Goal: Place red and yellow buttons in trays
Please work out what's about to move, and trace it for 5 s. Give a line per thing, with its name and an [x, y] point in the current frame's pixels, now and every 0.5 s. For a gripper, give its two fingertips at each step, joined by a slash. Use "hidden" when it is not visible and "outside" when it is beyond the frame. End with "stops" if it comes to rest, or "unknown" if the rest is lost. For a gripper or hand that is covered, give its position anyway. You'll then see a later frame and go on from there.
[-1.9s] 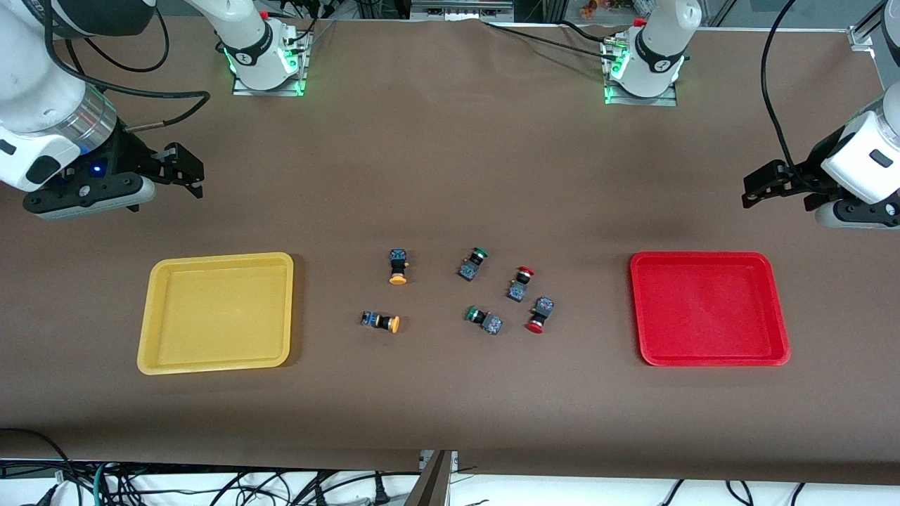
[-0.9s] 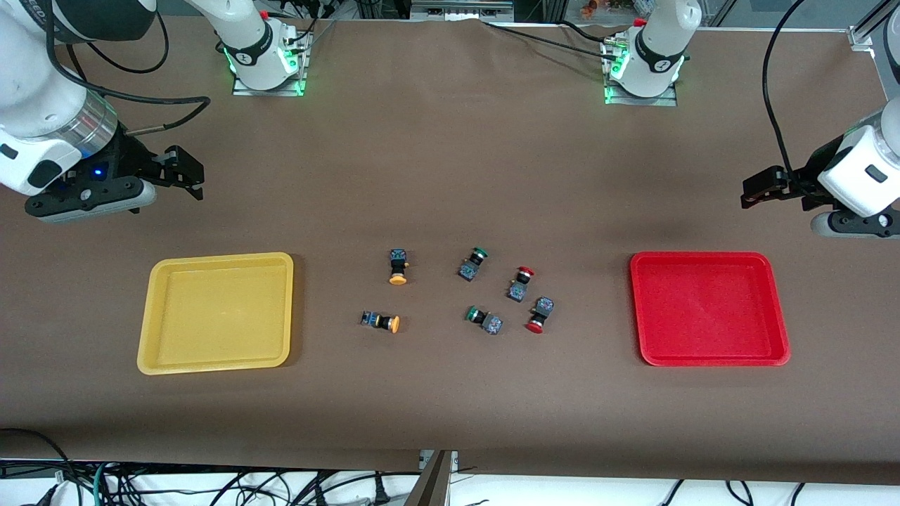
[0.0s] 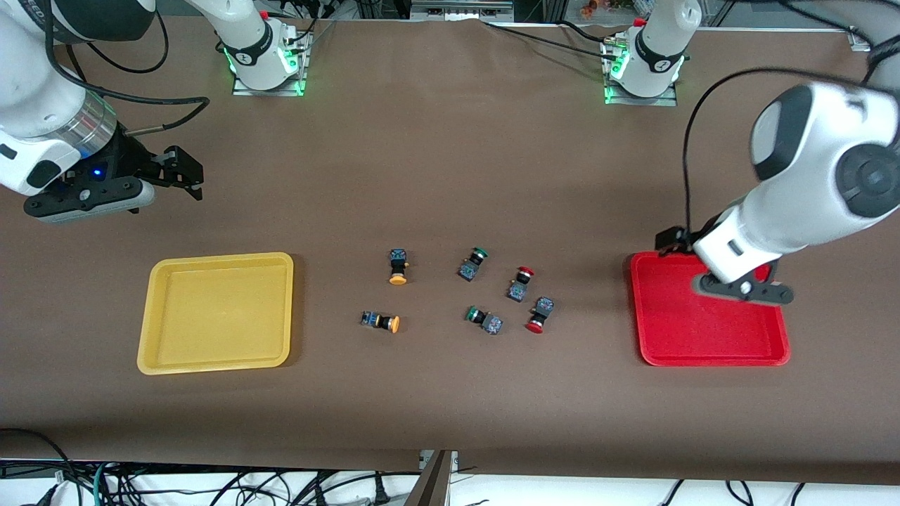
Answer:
robot's left gripper: [660, 253]/[710, 261] [572, 305]/[613, 316] [546, 318]/[584, 330] [537, 316]/[574, 329] [536, 315]/[572, 327] [535, 313]/[571, 326] [536, 315]/[566, 325] [532, 312]/[567, 324] [531, 310]/[567, 323] [531, 302]/[566, 316] [534, 304]/[553, 311]
robot's right gripper: [139, 209]/[197, 197] [139, 209]/[197, 197] [139, 209]/[197, 197] [138, 209]/[196, 197] [138, 210]/[196, 197] [163, 216]/[217, 203] [258, 260]/[302, 243] [330, 307]/[363, 281] [352, 336]/[377, 305] [364, 335]/[384, 311] [360, 328]/[369, 318]

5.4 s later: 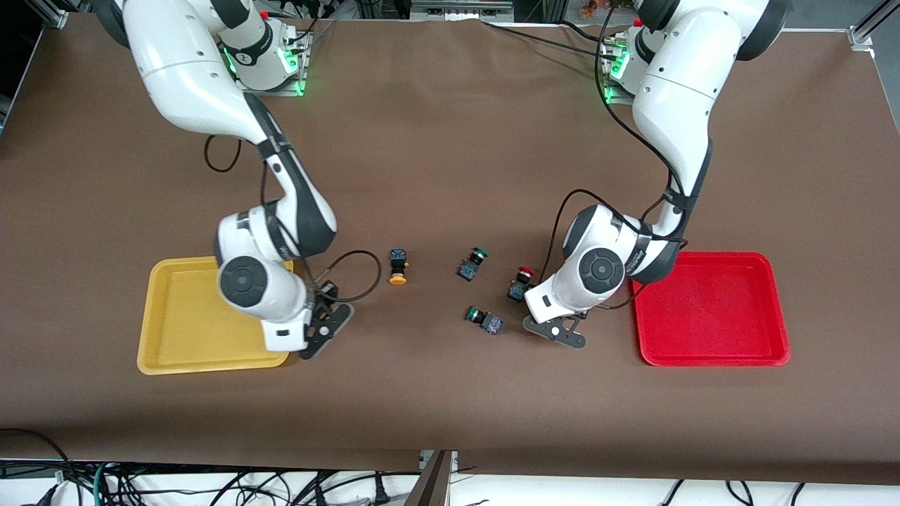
yellow push button: [398, 266] [398, 266] [398, 266] [398, 266] [398, 266] [398, 266] [396, 266] [395, 266] [373, 276] [297, 292] [251, 300]
red push button: hidden hidden [655, 318] [675, 304] [674, 301] [672, 301] hidden hidden [672, 301] stops
robot's left gripper: [537, 306]/[553, 312] [583, 314]/[600, 320] [654, 311]/[671, 319] [675, 295]/[691, 301] [668, 287]/[683, 293] [666, 287]/[682, 292] [670, 301]/[702, 311] [595, 295]/[633, 308] [537, 280]/[574, 295] [493, 266]/[528, 282] [504, 276]/[538, 294]
robot's right gripper: [317, 321]/[327, 310] [234, 329]/[244, 318] [232, 340]/[251, 316] [292, 316]/[326, 295] [378, 269]/[415, 263] [376, 266]/[413, 261] [376, 262]/[411, 258] [384, 262]/[405, 259] [381, 266]/[397, 263] [287, 296]/[302, 288] [246, 302]/[260, 292]

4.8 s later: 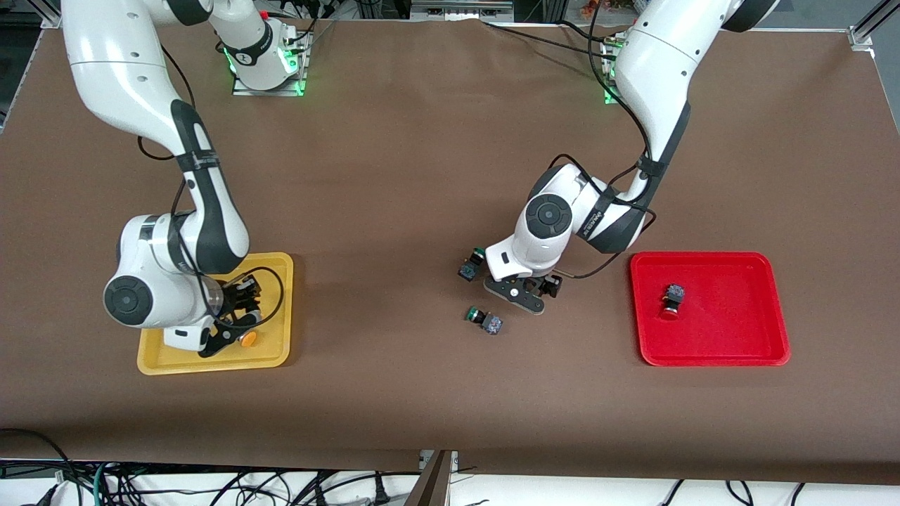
yellow push button: [242, 299] [264, 301] [271, 301] stops
robot's left gripper: [504, 274]/[538, 291] [503, 278]/[536, 295] [510, 284]/[527, 292] [529, 300]/[544, 307] [639, 311]/[657, 318] [700, 303]/[717, 310] [709, 298]/[725, 304] [707, 302]/[736, 314] [702, 274]/[746, 285] [753, 226]/[808, 239] [744, 189]/[799, 196]
robot's right gripper: [242, 303]/[257, 294] [259, 297]/[273, 288] [243, 308]/[277, 290] [242, 269]/[287, 257] [189, 203]/[241, 190] [153, 190]/[206, 177] [146, 193]/[202, 180] [124, 195]/[184, 182] stops

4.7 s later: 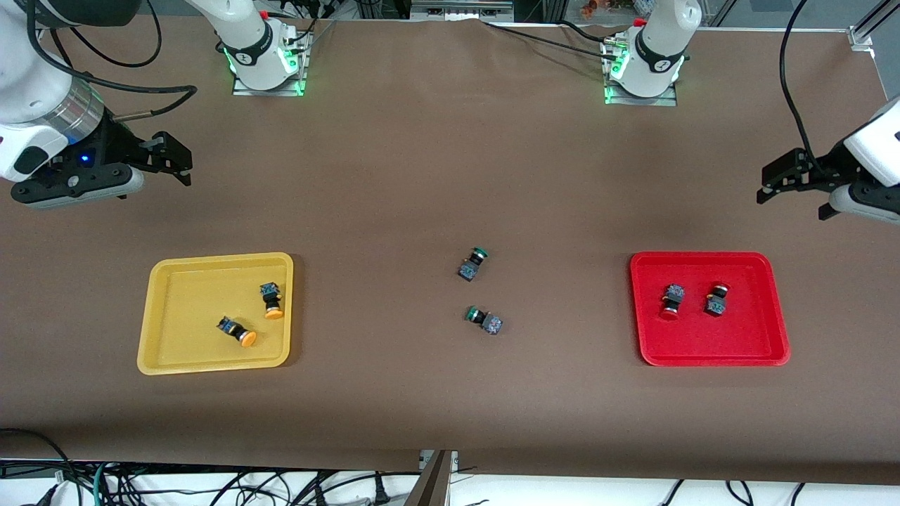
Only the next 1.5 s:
robot's left gripper: [759, 200]/[816, 214] [740, 188]/[795, 192] [742, 191]/[796, 195] [749, 199]/[804, 203]

